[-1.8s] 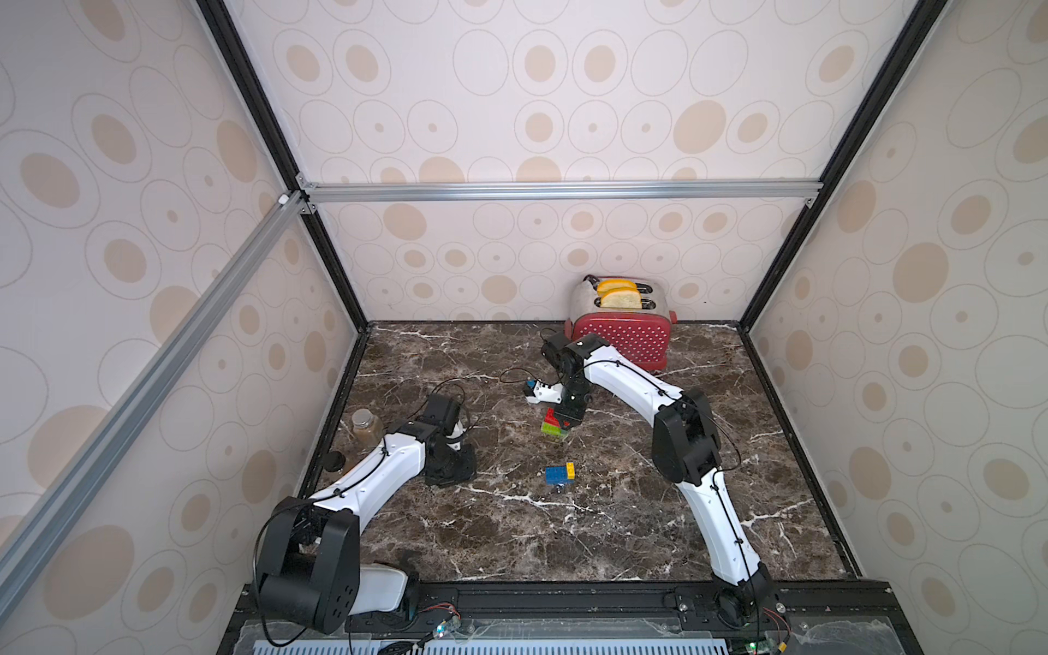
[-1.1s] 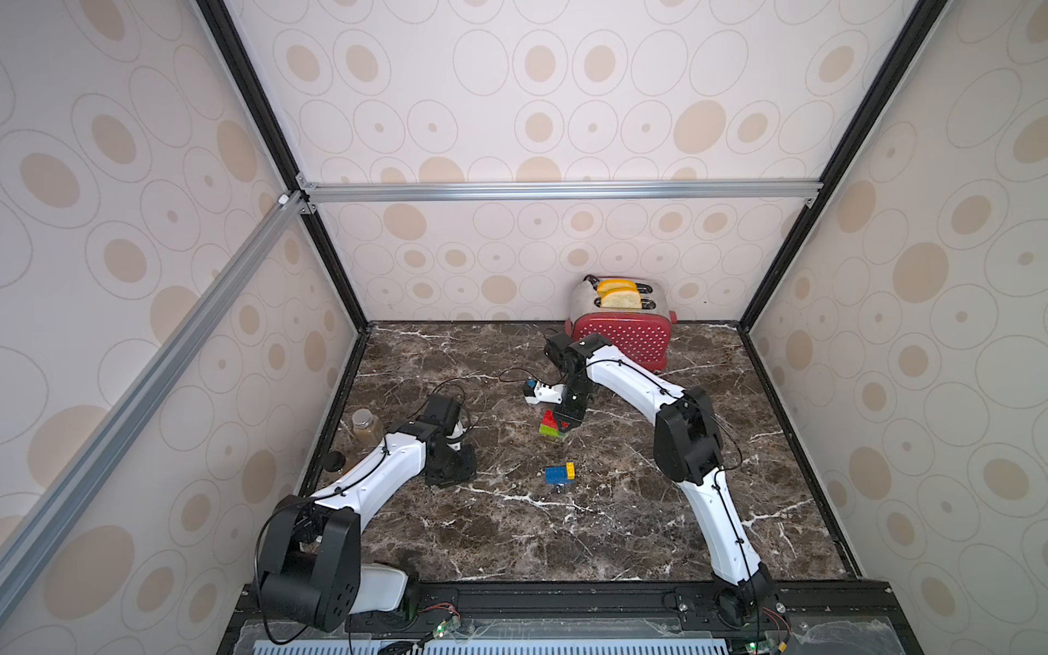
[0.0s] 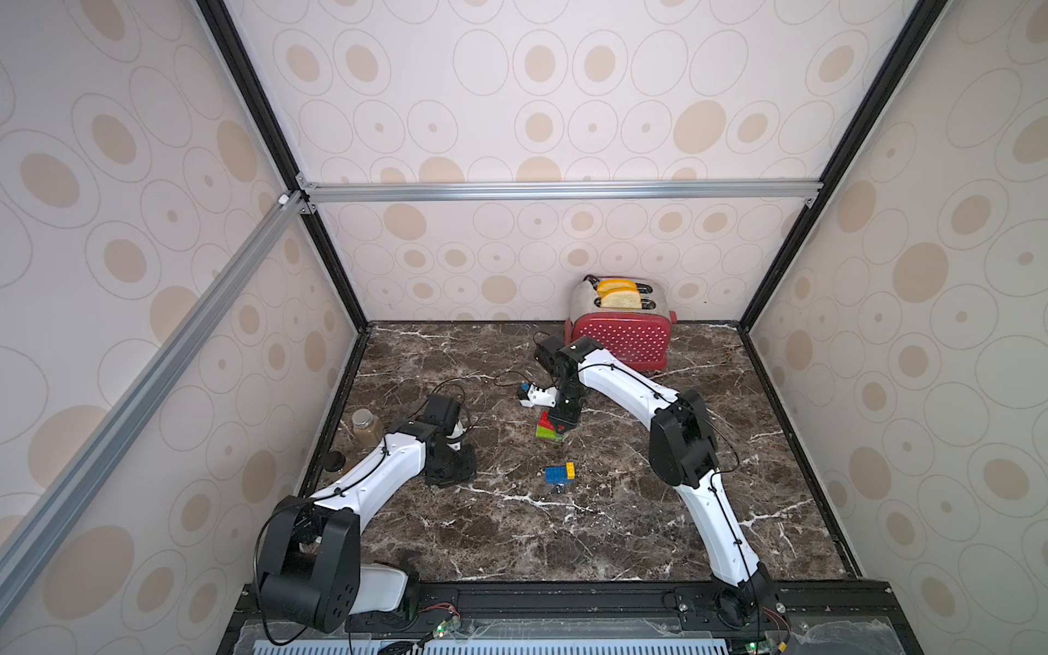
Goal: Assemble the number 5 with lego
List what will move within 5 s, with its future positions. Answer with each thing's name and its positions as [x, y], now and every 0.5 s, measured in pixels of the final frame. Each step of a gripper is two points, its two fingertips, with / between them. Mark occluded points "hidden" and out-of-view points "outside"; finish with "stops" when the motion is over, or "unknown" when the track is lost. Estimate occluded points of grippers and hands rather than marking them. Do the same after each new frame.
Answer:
robot's right gripper: [558, 431]/[562, 422] [556, 431]/[560, 421] [556, 432]/[560, 422] [556, 432]/[560, 423] [555, 433]/[559, 424] [555, 432]/[560, 423] [557, 429]/[562, 420] [561, 426]/[569, 413] [554, 423]/[566, 405] [544, 420]/[555, 401] [545, 431]/[556, 413]

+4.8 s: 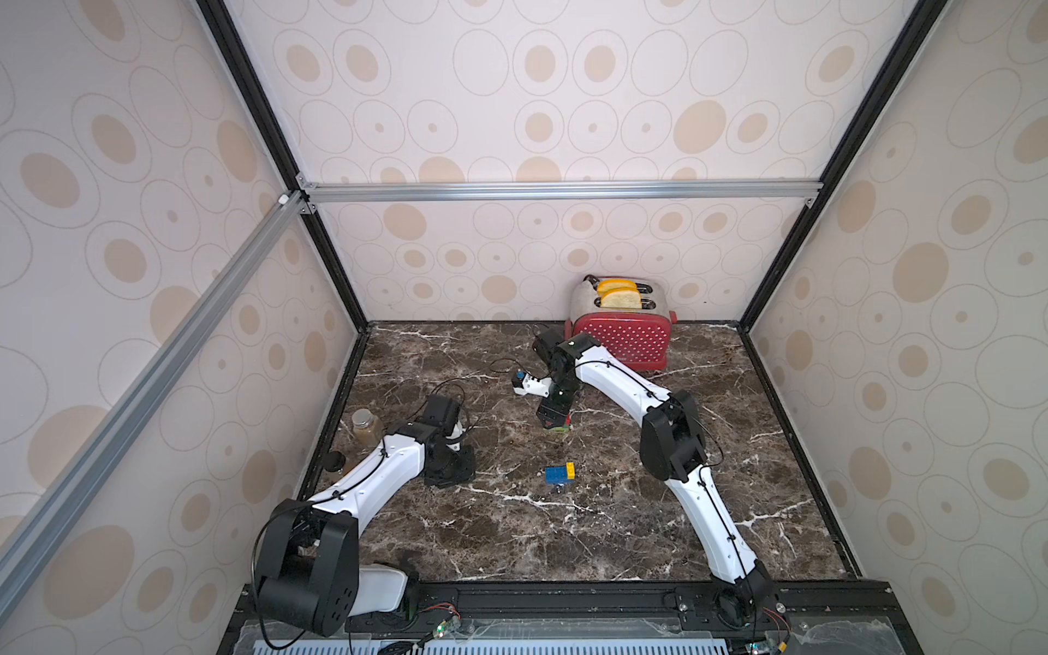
red and green lego stack: [553, 421] [555, 419] [557, 418] [591, 429] [623, 444] [627, 474] [606, 496] [589, 498] [583, 474] [567, 453] [593, 453]
robot's left gripper: [464, 478]/[474, 475] [463, 479]/[474, 476] [463, 479]/[474, 476] [468, 478]/[479, 474] [500, 467]/[511, 465] [524, 458]/[534, 458] [532, 469]/[542, 470] [520, 483]/[529, 484] [493, 486]/[504, 486] [482, 491]/[493, 491] [505, 491]/[513, 491]
robot's right gripper: [543, 427]/[555, 408] [547, 432]/[557, 416] [550, 428]/[555, 420] [581, 421]/[587, 413] [614, 451]/[623, 443] [630, 475]/[640, 469] [596, 500]/[605, 493] [581, 504]/[590, 498] [575, 473]/[584, 469] [557, 455]/[566, 451] [587, 450]/[597, 447]

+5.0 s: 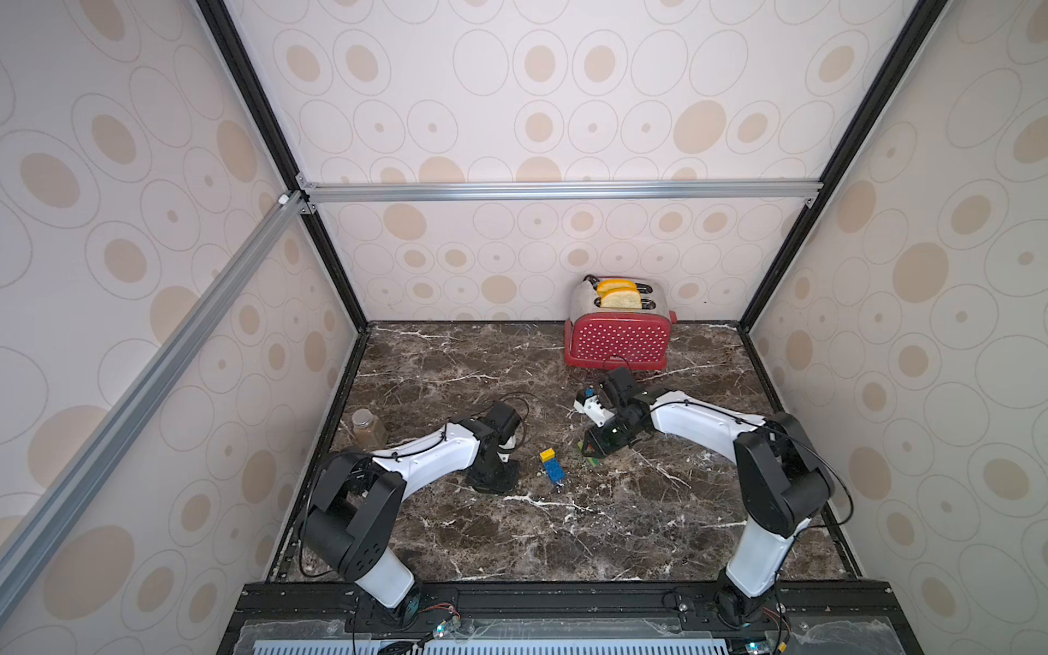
red and green lego stack: [591, 454] [619, 449] [621, 450] [603, 442] [573, 444] [558, 447] stops
robot's left gripper: [503, 492]/[511, 492] [535, 488]/[542, 489] [551, 478]/[558, 479] [513, 462]/[521, 462] [473, 473]/[483, 471] stops
robot's right gripper: [584, 452]/[593, 449] [611, 448]/[621, 446] [612, 451]/[622, 449] [591, 446]/[600, 440] [561, 451]/[569, 444] [553, 457]/[560, 448] stops

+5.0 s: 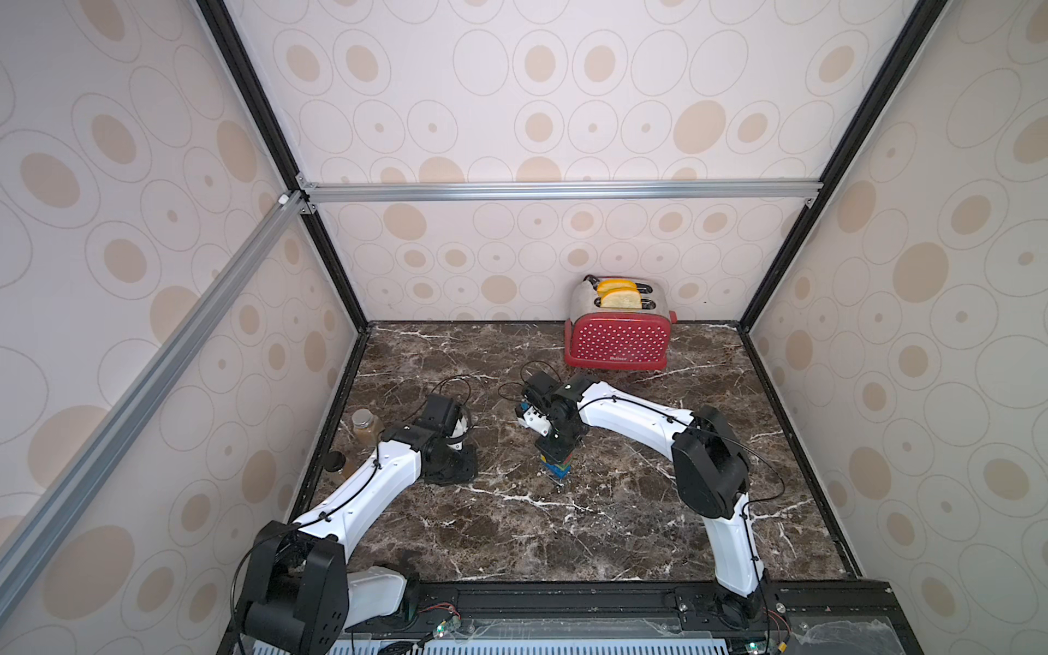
robot's right gripper: [550, 462]/[559, 454] [551, 464]/[560, 456] [551, 463]/[560, 455] [557, 469]/[569, 458] [555, 465]/[570, 451] [559, 455]/[576, 441] [566, 468]/[583, 453] [593, 450]/[610, 442] [586, 454]/[602, 448] [573, 464]/[589, 457] [560, 477]/[575, 470]

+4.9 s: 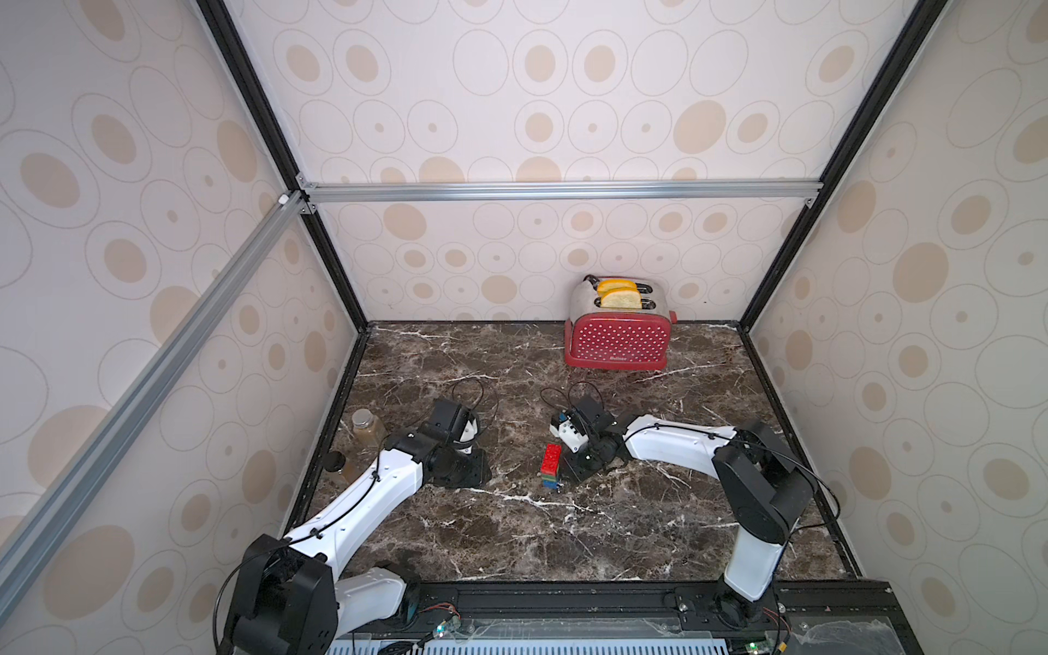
blue and yellow lego piece: [550, 473] [550, 475] [550, 475] [552, 473] [557, 473] [562, 473] [570, 475] [579, 477] stops
robot's left gripper: [477, 478]/[492, 476] [487, 472]/[508, 471] [520, 466]/[547, 472] [534, 465]/[560, 473] [543, 466]/[560, 472] [550, 461]/[562, 465] [558, 453]/[569, 454] [560, 463]/[570, 461] [553, 459]/[567, 455] [524, 448]/[538, 443] [500, 449]/[517, 445]
robot's right gripper: [562, 475]/[577, 468] [573, 467]/[589, 460] [613, 465]/[631, 461] [620, 469]/[637, 465] [622, 468]/[639, 464] [623, 466]/[641, 462] [627, 465]/[645, 462] [627, 467]/[644, 464] [624, 469]/[641, 467] [606, 455]/[621, 453] [594, 461]/[606, 460]

